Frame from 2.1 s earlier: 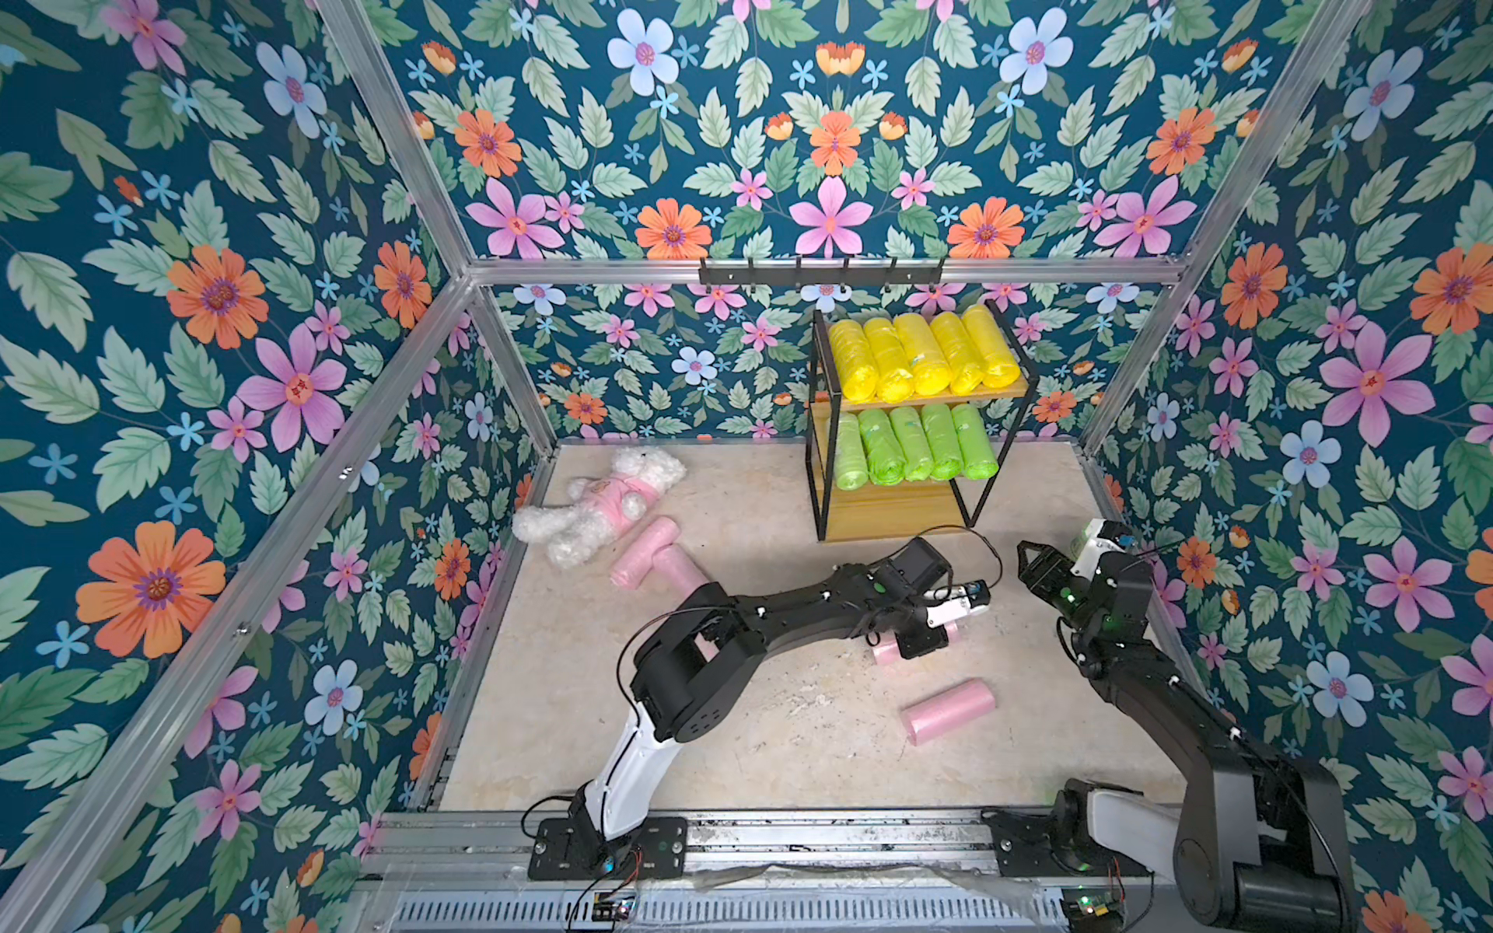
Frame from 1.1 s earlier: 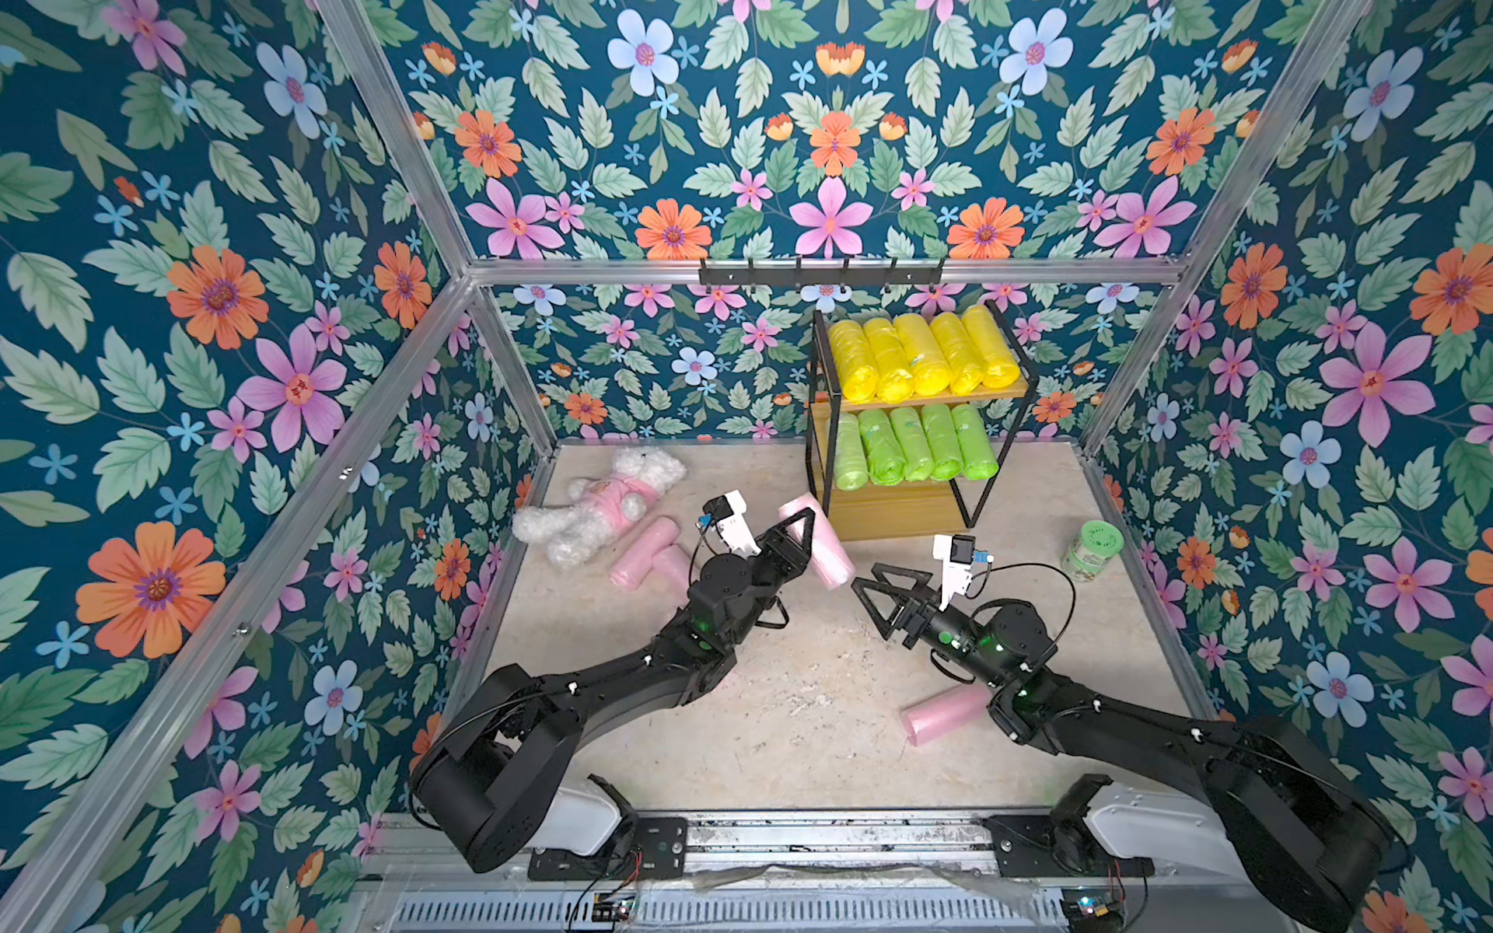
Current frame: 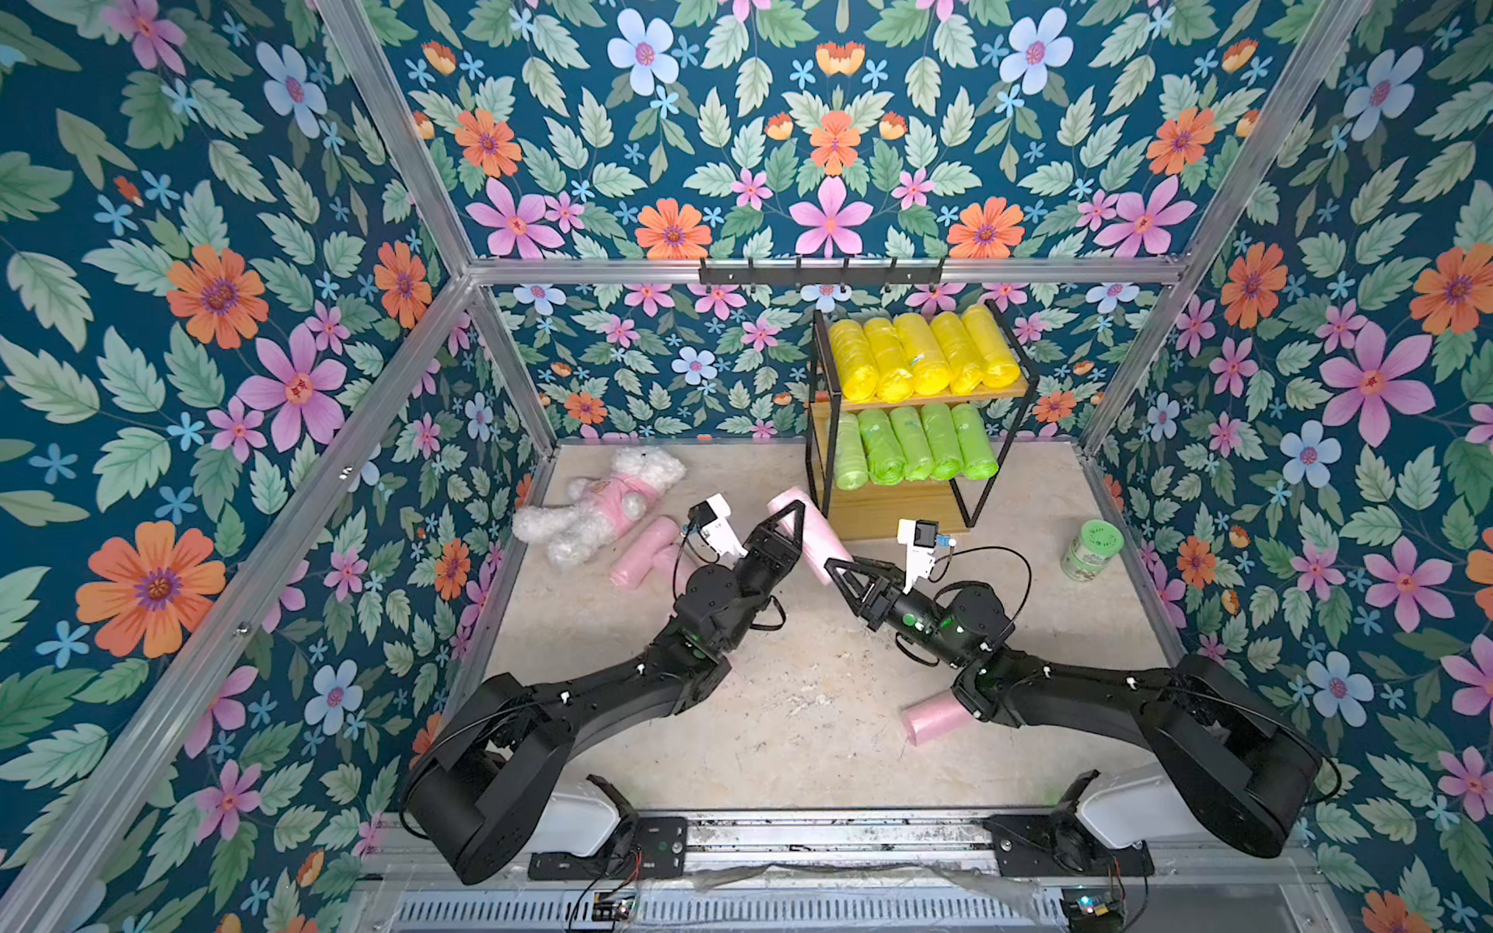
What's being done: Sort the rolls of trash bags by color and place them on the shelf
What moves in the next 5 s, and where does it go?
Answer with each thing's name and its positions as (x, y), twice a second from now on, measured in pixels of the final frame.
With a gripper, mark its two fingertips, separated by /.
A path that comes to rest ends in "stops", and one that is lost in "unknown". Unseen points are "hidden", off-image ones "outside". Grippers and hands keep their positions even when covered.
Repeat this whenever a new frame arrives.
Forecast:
pink trash bag roll: (812, 534) (849, 543) (907, 538) (902, 523) (898, 515) (886, 511) (871, 511) (860, 509) (851, 507) stops
robot's left gripper: (793, 514)/(802, 504) (776, 538)/(802, 521) (753, 531)/(799, 527) (759, 537)/(805, 537) stops
robot's right gripper: (827, 563)/(835, 558) (863, 568)/(873, 566) (916, 559)/(928, 562) (907, 538)/(920, 541) (905, 528)/(917, 532) (888, 529)/(901, 533) (871, 534)/(885, 538) (861, 527)/(875, 531) (850, 526)/(862, 532) (841, 521)/(852, 528) (838, 522)/(850, 531)

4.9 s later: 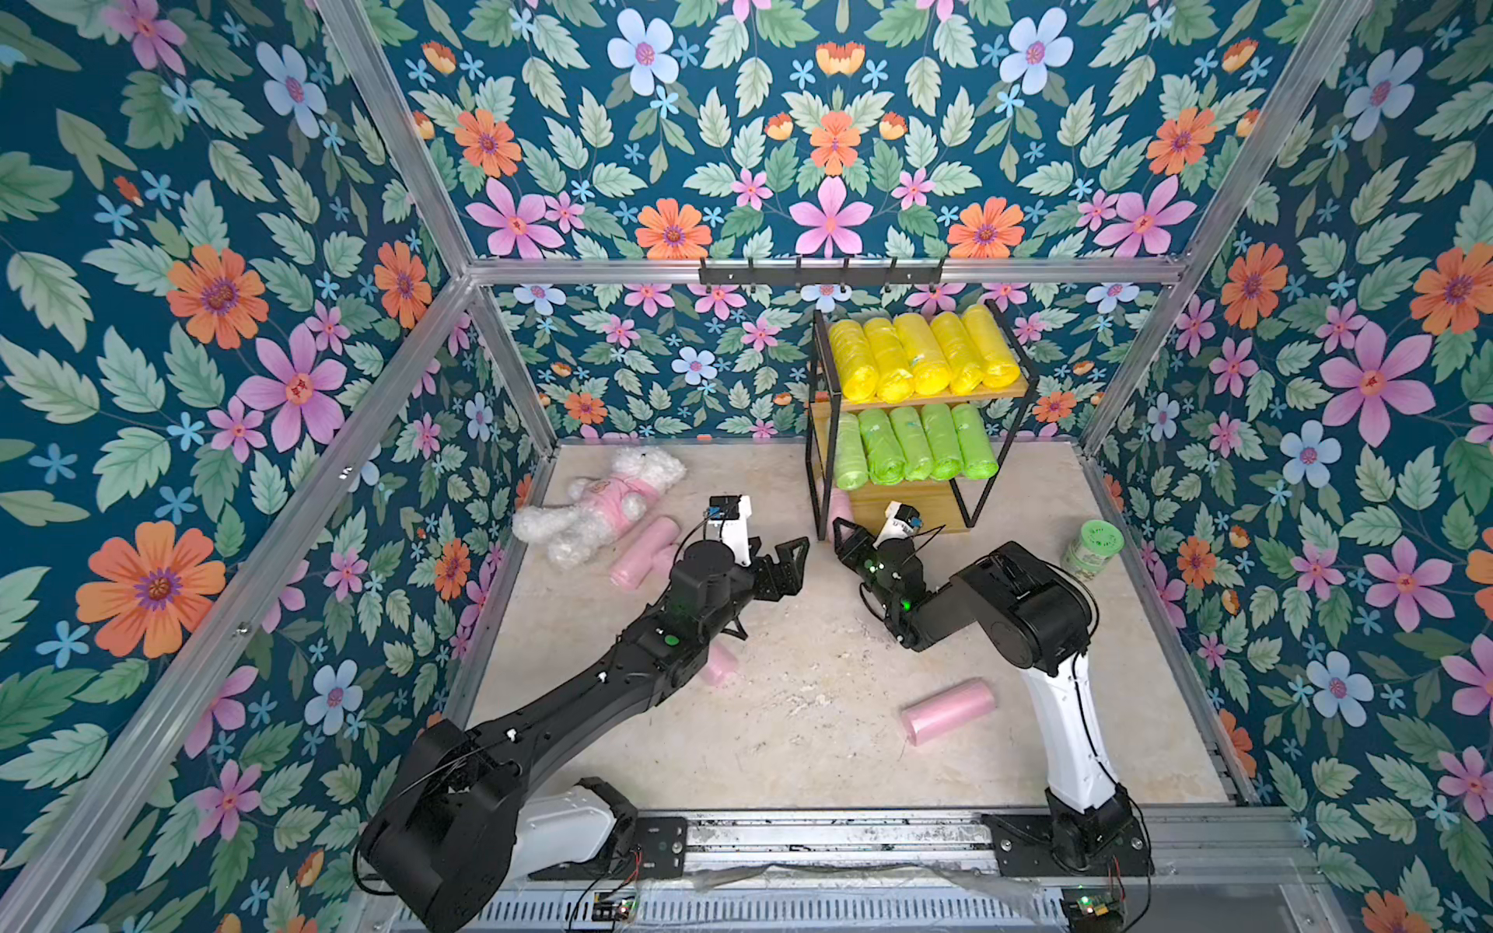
pink trash bag roll: (947, 711) (947, 711) (947, 711) (947, 711) (947, 711) (937, 701) (875, 618) (786, 557) (768, 541) stops
robot's left gripper: (761, 540)/(807, 542) (761, 540)/(807, 541) (772, 543)/(815, 546) (885, 615)/(922, 651) (951, 665)/(980, 712) (961, 688)/(979, 717) (885, 597)/(902, 606) (775, 531)/(791, 526) (749, 522)/(759, 513) stops
robot's right gripper: (838, 520)/(849, 529) (838, 517)/(854, 529) (859, 522)/(877, 537) (953, 506)/(979, 521) (1007, 518)/(1035, 539) (1007, 526)/(1035, 547) (996, 520)/(1024, 537) (886, 551)/(911, 546) (845, 564)/(864, 557) (820, 560)/(831, 556) (788, 561)/(797, 562)

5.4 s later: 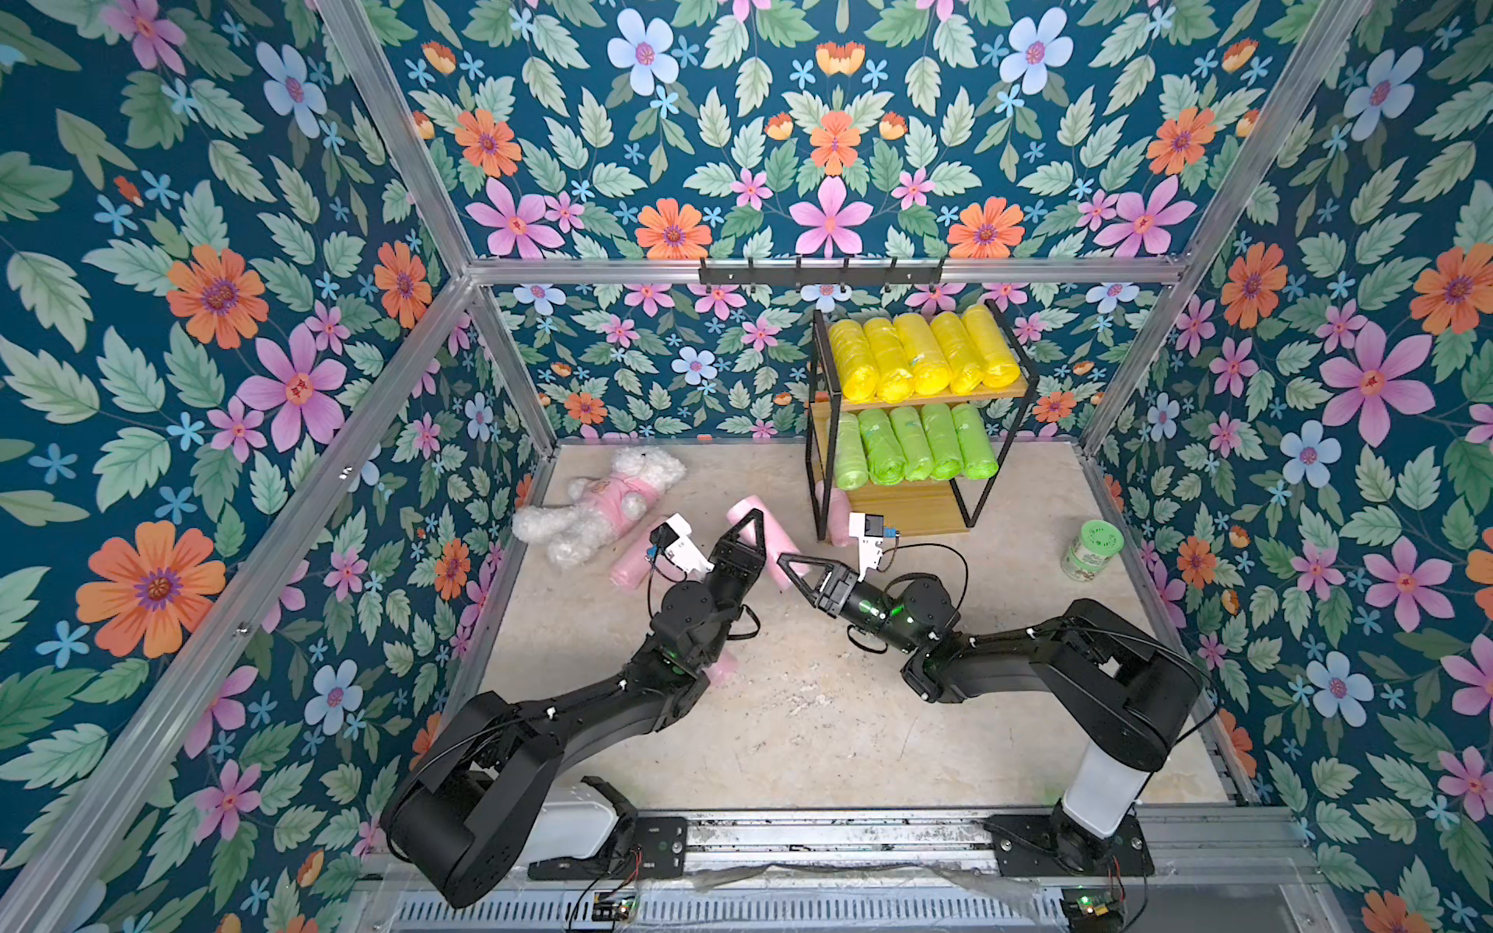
pink trash bag roll: (768, 541) (780, 542) (793, 543) (858, 541) (897, 539) (890, 513) (881, 507) (872, 506) stops
robot's left gripper: (752, 523)/(758, 513) (754, 522)/(760, 512) (755, 539)/(774, 518) (747, 555)/(781, 537) (755, 541)/(798, 531) (760, 543)/(804, 537) (763, 547)/(806, 541) (762, 547)/(806, 542) (761, 547)/(805, 541) (759, 546)/(802, 539) (738, 553)/(782, 545)
robot's right gripper: (780, 558)/(785, 559) (785, 558)/(788, 559) (807, 553)/(812, 555) (873, 554)/(880, 556) (900, 552)/(911, 556) (893, 530)/(903, 535) (881, 516)/(890, 521) (870, 512)/(879, 519) (867, 513)/(878, 522) (867, 511)/(881, 524) (873, 514)/(893, 533)

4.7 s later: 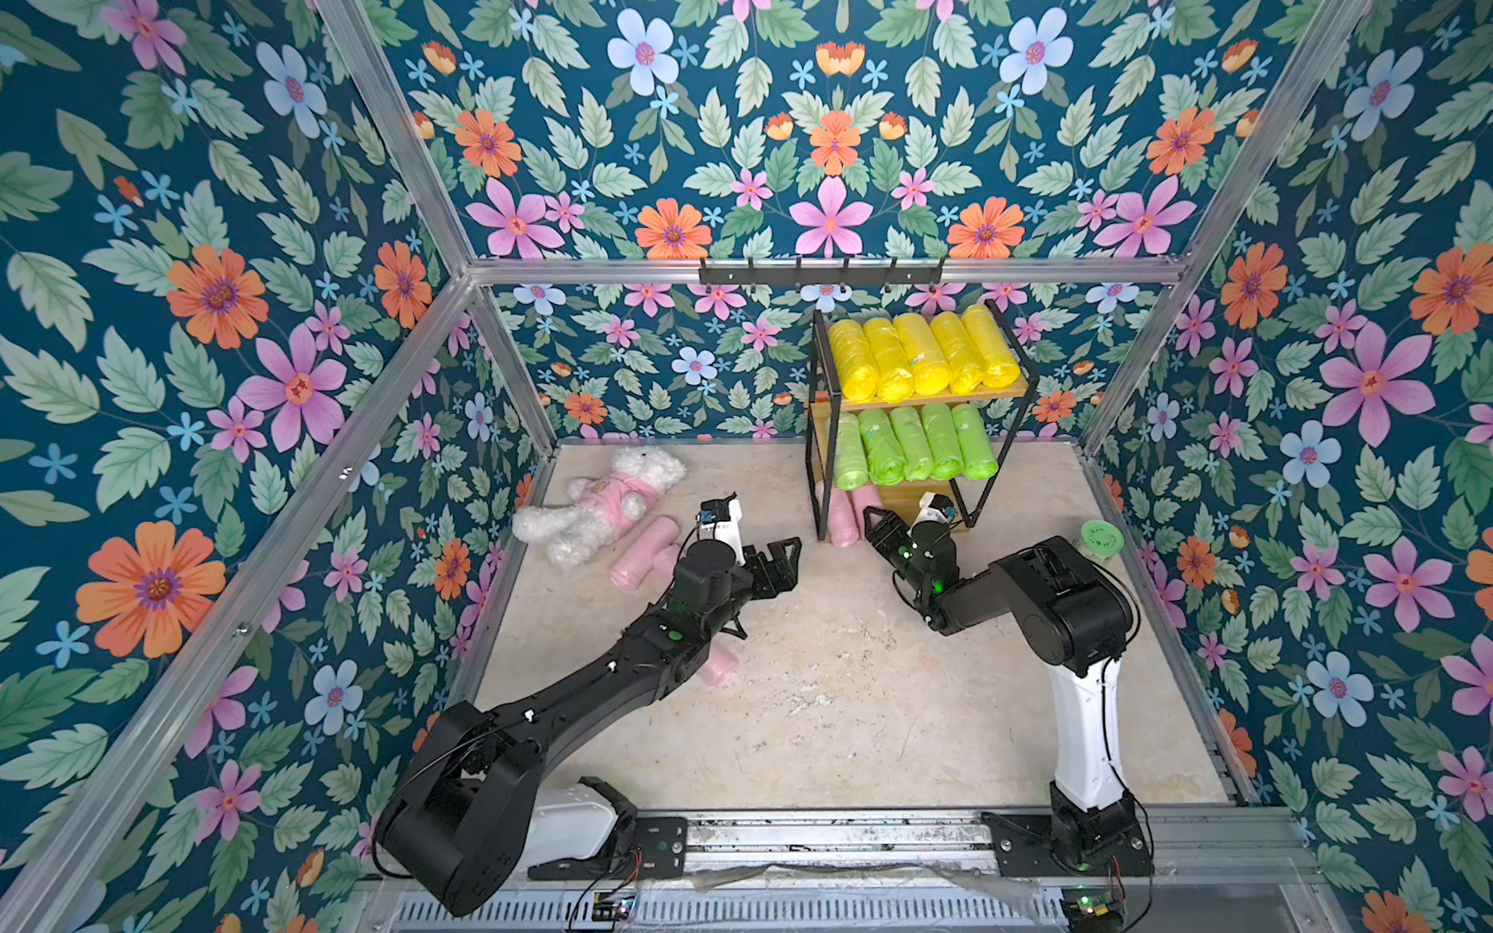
pink trash bag roll: (700, 646) (700, 646) (700, 646) (700, 646) (704, 642) (725, 623) (746, 603) (765, 584) (778, 568) stops
robot's left gripper: (754, 549)/(797, 542) (709, 555)/(755, 544) (637, 615)/(685, 593) (657, 639)/(694, 620) (669, 636)/(698, 620) (680, 635)/(706, 622) (718, 633)/(734, 622) (754, 561)/(764, 549) (767, 548)/(774, 537) stops
robot's right gripper: (868, 509)/(885, 525) (882, 515)/(902, 535) (897, 531)/(921, 548) (900, 548)/(926, 564) (898, 554)/(924, 569) (898, 555)/(923, 569) (874, 574)/(900, 580) (828, 595)/(845, 594) (802, 583)/(818, 589) stops

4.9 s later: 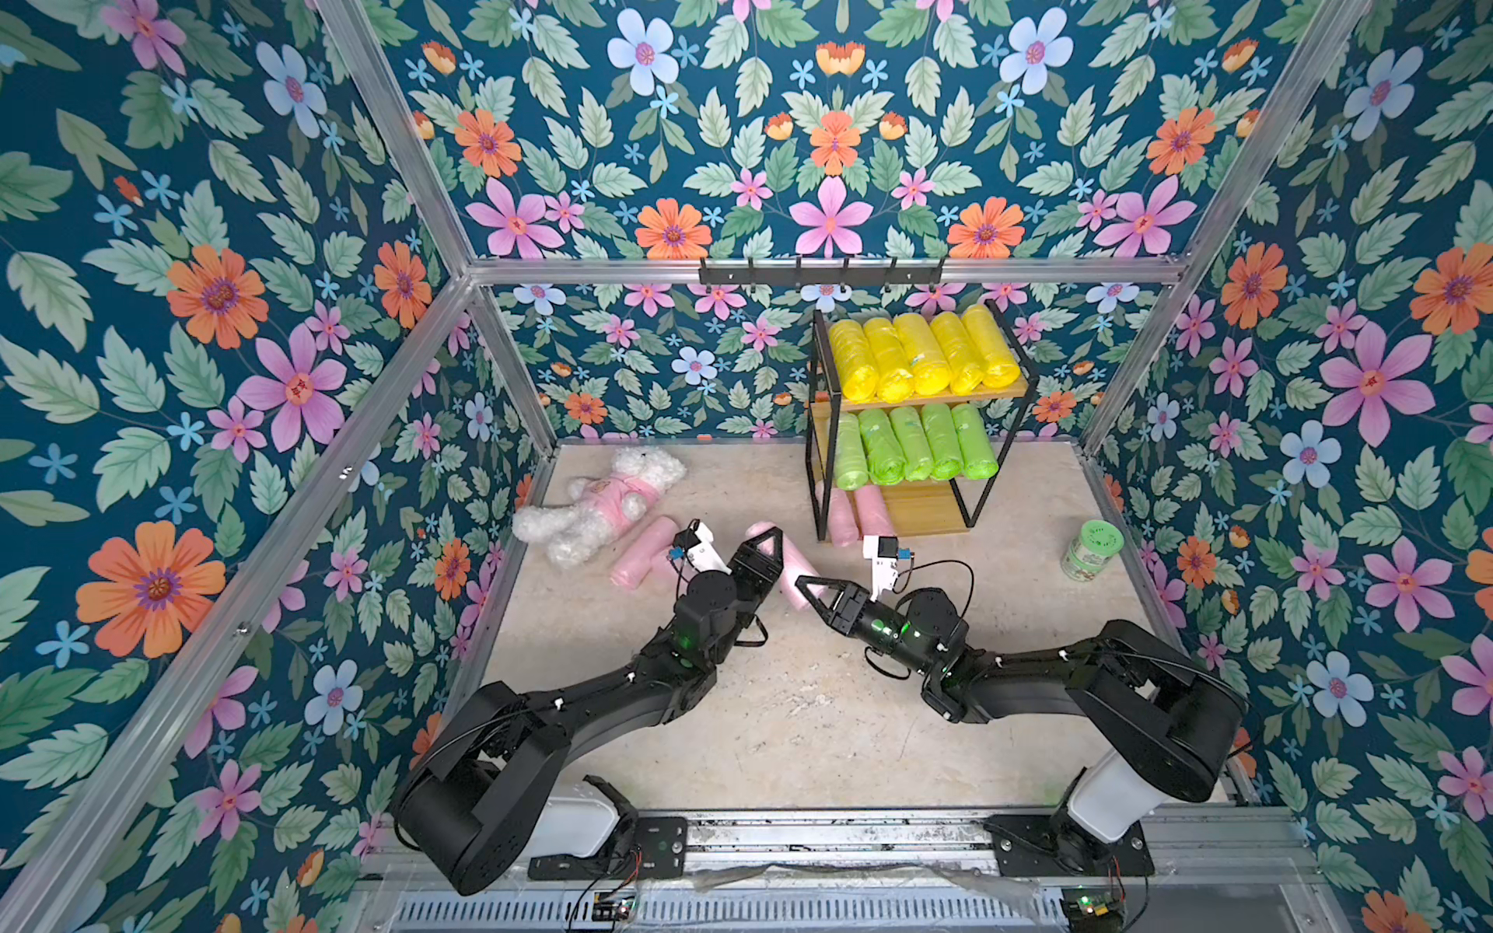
pink trash bag roll: (781, 564) (812, 557) (847, 548) (897, 563) (921, 528) (919, 510) (907, 507) stops
robot's left gripper: (768, 548)/(778, 531) (761, 566)/(784, 540) (750, 573)/(786, 549) (719, 562)/(760, 543) (732, 553)/(774, 538) (727, 552)/(771, 538) (725, 554)/(769, 540) (719, 559)/(764, 546) (719, 560)/(763, 547) (710, 560)/(756, 547) (640, 575)/(689, 552)
robot's right gripper: (800, 580)/(805, 583) (823, 575)/(830, 579) (855, 564)/(864, 568) (904, 582)/(916, 588) (933, 538)/(945, 546) (918, 522)/(929, 530) (908, 514)/(919, 522) (901, 514)/(912, 522) (897, 510)/(908, 519) (900, 511)/(918, 526) (909, 512)/(932, 530)

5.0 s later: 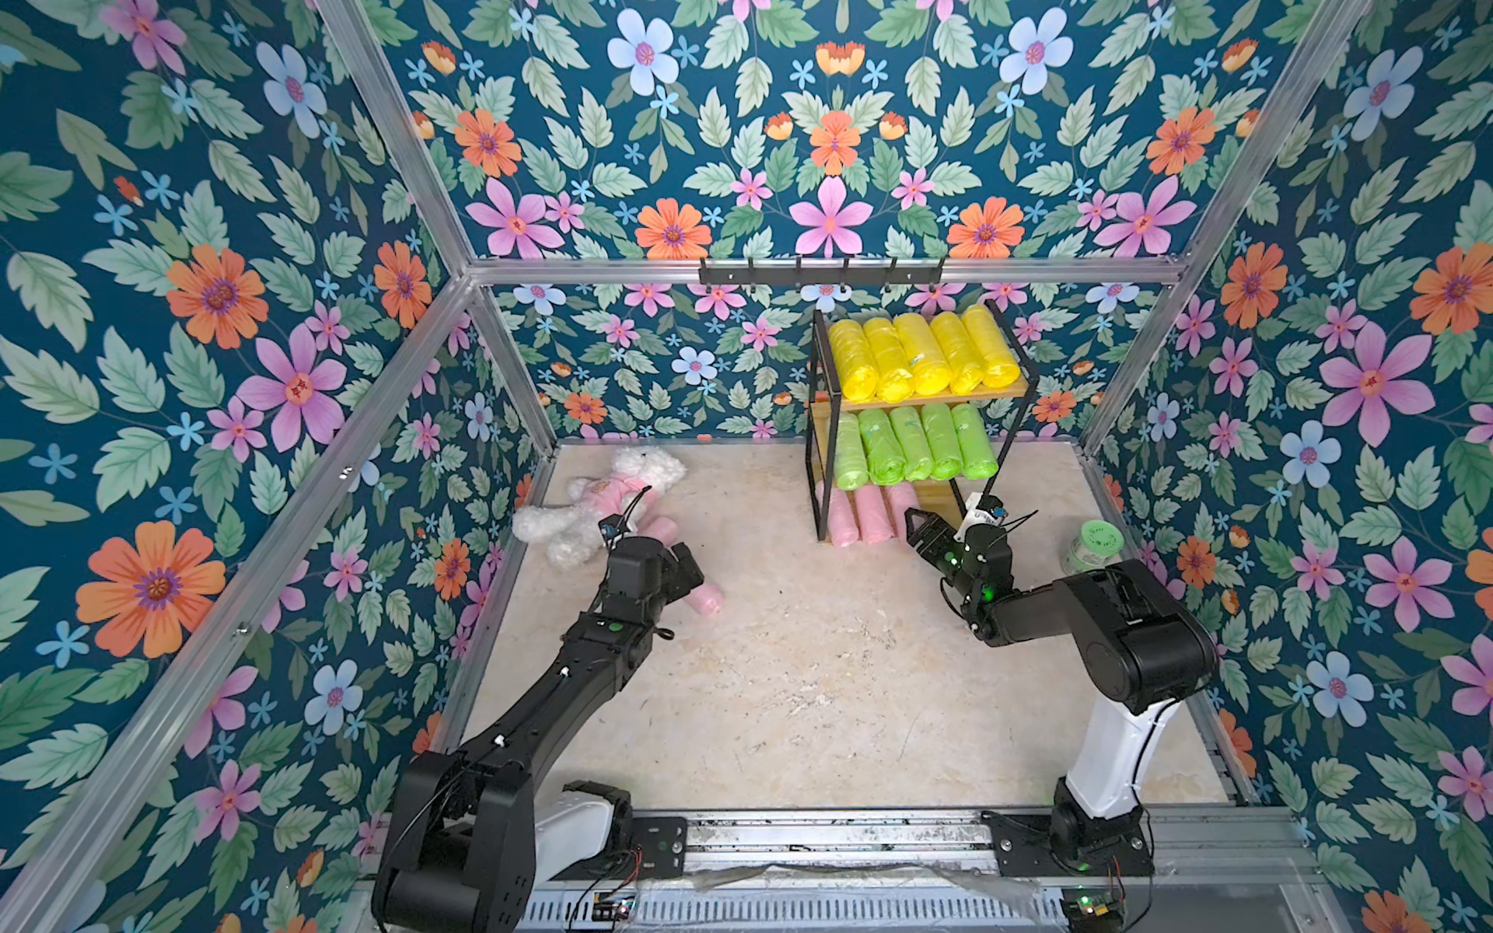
pink trash bag roll: (688, 578) (688, 578) (688, 582) (693, 585) (720, 584) (747, 584) (764, 583) (778, 582) (814, 572) (872, 563) (936, 556)
robot's left gripper: (640, 575)/(689, 552) (647, 584)/(687, 560) (659, 578)/(692, 558) (673, 581)/(689, 568) (720, 571)/(731, 558) (743, 564)/(753, 552) (748, 566)/(757, 553) (746, 569)/(760, 551) (733, 575)/(764, 548) (684, 561)/(724, 538) (726, 543)/(762, 529)
robot's right gripper: (909, 512)/(932, 530) (916, 525)/(941, 542) (899, 535)/(925, 550) (875, 553)/(902, 562) (798, 603)/(820, 600) (774, 605)/(796, 606) (766, 601)/(783, 603) (774, 598)/(783, 599) (814, 587)/(824, 589) (881, 577)/(894, 580) (944, 580)/(957, 586)

